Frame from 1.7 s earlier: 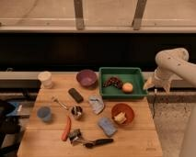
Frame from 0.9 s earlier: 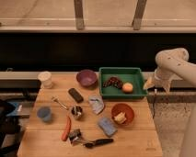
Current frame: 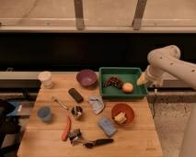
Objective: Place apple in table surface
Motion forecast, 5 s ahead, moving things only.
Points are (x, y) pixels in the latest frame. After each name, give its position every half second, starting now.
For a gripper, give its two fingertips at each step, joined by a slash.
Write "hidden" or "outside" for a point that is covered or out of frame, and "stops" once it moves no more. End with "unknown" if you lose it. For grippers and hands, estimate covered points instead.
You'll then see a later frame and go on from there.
robot's right gripper: (140, 83)/(161, 84) (134, 78)/(153, 79) (137, 78)/(152, 81) (132, 80)/(149, 81) (129, 82)/(146, 82) (126, 84)/(141, 83) (123, 86)/(138, 84) (123, 86)/(137, 85) (122, 87)/(136, 85) (120, 88)/(134, 86) (124, 88)/(130, 87)

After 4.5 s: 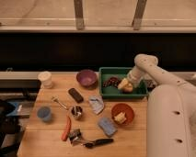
yellow-red apple: (127, 88) (126, 88) (126, 86) (122, 85) (117, 84) (112, 84) (108, 85) (102, 87) (92, 92) (75, 93) (77, 96)
robot's right gripper: (120, 88)/(134, 86) (124, 88)/(130, 87) (127, 86)/(128, 86) (127, 82)/(128, 82) (120, 83)/(121, 83) (107, 84)/(108, 84) (107, 84)/(108, 84) (103, 86)/(103, 85) (92, 91)/(93, 91) (77, 92)/(78, 91) (72, 95)/(72, 94)

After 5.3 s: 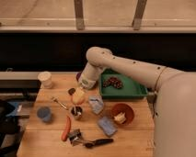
yellow-red apple: (78, 98) (69, 104) (59, 109) (52, 115) (51, 118) (49, 122) (49, 127) (51, 131) (52, 132) stops
robot's right gripper: (78, 98)/(79, 97) (79, 98)/(79, 97) (66, 104)/(66, 104) (52, 114)/(52, 113) (52, 114)/(53, 113) (50, 122)/(50, 121) (48, 127)/(49, 126) (49, 132)/(52, 127) (49, 137)/(56, 124) (48, 136)/(55, 122) (48, 134)/(55, 120)

